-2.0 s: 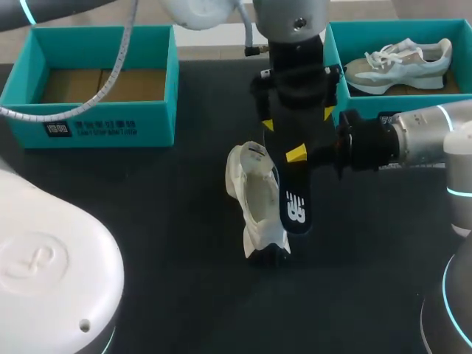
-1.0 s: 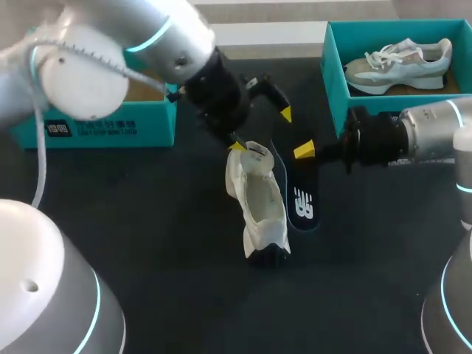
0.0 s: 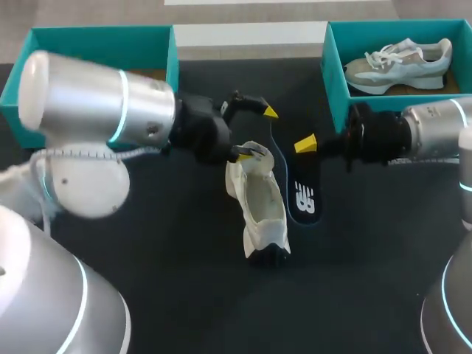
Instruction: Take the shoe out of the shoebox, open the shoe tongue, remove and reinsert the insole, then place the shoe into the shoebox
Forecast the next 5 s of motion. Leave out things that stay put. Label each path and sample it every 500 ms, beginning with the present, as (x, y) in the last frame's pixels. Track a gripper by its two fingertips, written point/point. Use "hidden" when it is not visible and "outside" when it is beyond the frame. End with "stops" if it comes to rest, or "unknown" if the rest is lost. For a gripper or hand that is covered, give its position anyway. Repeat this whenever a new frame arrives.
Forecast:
black insole with white logo: (297, 156) (293, 153) (290, 155) (286, 157) (284, 160) (281, 161) (274, 162) (260, 165) stops
robot's left gripper: (273, 118)/(253, 154) (267, 122)/(255, 156) (269, 127)/(267, 151) (277, 133)/(278, 147) (284, 136)/(284, 144) (285, 140)/(285, 142) (277, 145)/(277, 147) (259, 151)/(258, 153) stops
robot's right gripper: (295, 153)/(295, 155) (291, 151)/(291, 153) (287, 153)/(287, 154) (282, 153)/(282, 155) (280, 153)/(280, 155) (280, 153)/(280, 155) (302, 147)/(303, 171) (327, 152)/(329, 181) (329, 152)/(330, 181) (328, 159)/(333, 173) (325, 170)/(327, 163)

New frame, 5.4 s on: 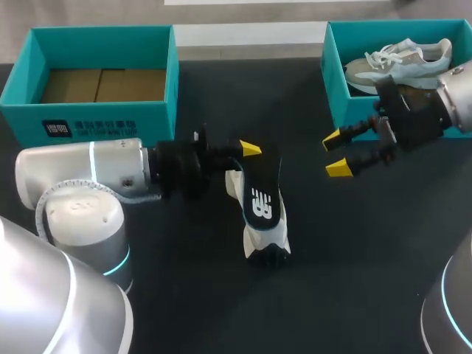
black insole with white logo: (259, 167) (244, 183) (229, 199) (233, 204) (236, 209) (239, 215) (251, 216) (256, 214) (258, 212) (260, 213) (262, 214)
robot's left gripper: (259, 154)/(259, 157) (245, 160)/(245, 164) (240, 192)/(240, 195) (247, 197)/(247, 200) (250, 206)/(251, 209) (248, 209)/(248, 212) (260, 210)/(260, 213) (261, 212)/(261, 215) (264, 206)/(264, 209) (270, 207)/(271, 210) (267, 211)/(268, 213)
robot's right gripper: (328, 176)/(325, 153) (321, 179)/(320, 143) (317, 200)/(314, 162) (314, 202)/(311, 164) (314, 213)/(306, 174) (299, 210)/(288, 174) stops

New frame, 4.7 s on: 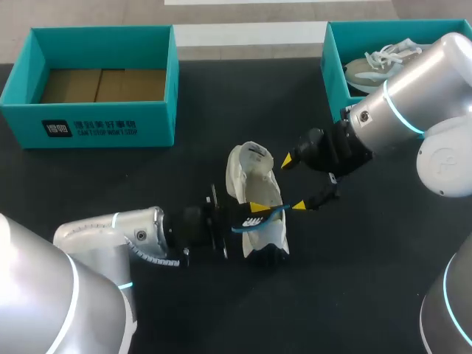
black insole with white logo: (261, 215) (262, 213) (263, 211) (264, 209) (265, 208) (265, 206) (265, 205) (263, 203) (263, 199) stops
robot's left gripper: (270, 213)/(271, 215) (266, 208)/(266, 211) (267, 205)/(268, 207) (266, 191)/(268, 210) (265, 214)/(265, 217) (261, 207)/(261, 210) (265, 198)/(266, 214) (264, 215)/(264, 217) (261, 203)/(262, 210) (264, 211)/(264, 214) (263, 206)/(263, 208)

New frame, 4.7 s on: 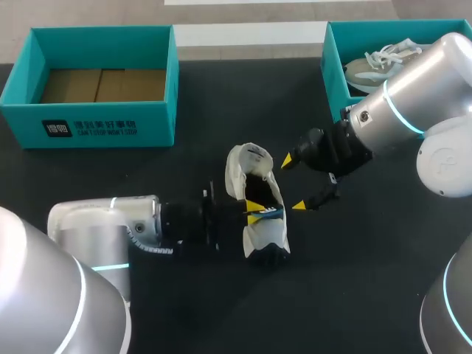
robot's left gripper: (264, 212)/(264, 215) (262, 202)/(263, 208) (263, 209)/(263, 218) (261, 208)/(261, 209) (260, 191)/(262, 219) (255, 173)/(253, 217) (253, 150)/(239, 192) (257, 146)/(230, 181) (259, 146)/(228, 177) (257, 144)/(225, 166) (249, 152)/(243, 154)
robot's right gripper: (295, 209)/(285, 173) (295, 209)/(285, 173) (295, 209)/(285, 173) (295, 209)/(285, 173) (295, 209)/(285, 173) (295, 209)/(285, 173) (295, 209)/(285, 173) (321, 193)/(311, 157) (352, 160)/(338, 124) (359, 153)/(345, 117) (360, 153)/(346, 117)

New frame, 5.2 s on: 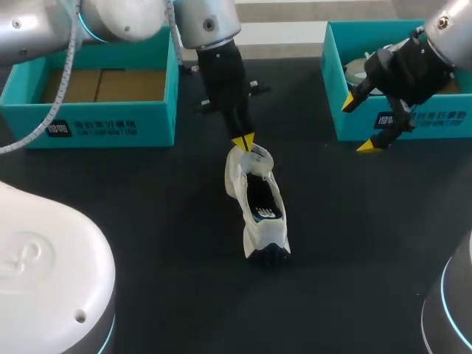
robot's left gripper: (247, 152)/(246, 152) (254, 175)/(254, 175) (265, 200)/(265, 200) (266, 200)/(266, 200) (265, 202)/(265, 202) (264, 216)/(263, 216) (270, 221)/(269, 221) (272, 239)/(271, 239) (269, 219)/(269, 219) (259, 196)/(258, 196) (270, 194)/(246, 201)

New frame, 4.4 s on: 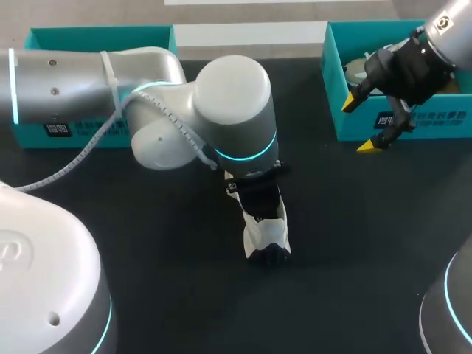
robot's left gripper: (260, 198)/(259, 198) (268, 196)/(249, 201) (272, 195)/(233, 201) (275, 182)/(236, 188) (270, 155)/(232, 163) (260, 161)/(245, 164) (261, 180)/(248, 182) (259, 180)/(247, 182) (264, 199)/(252, 202) (260, 179)/(233, 194) (259, 182)/(228, 206)

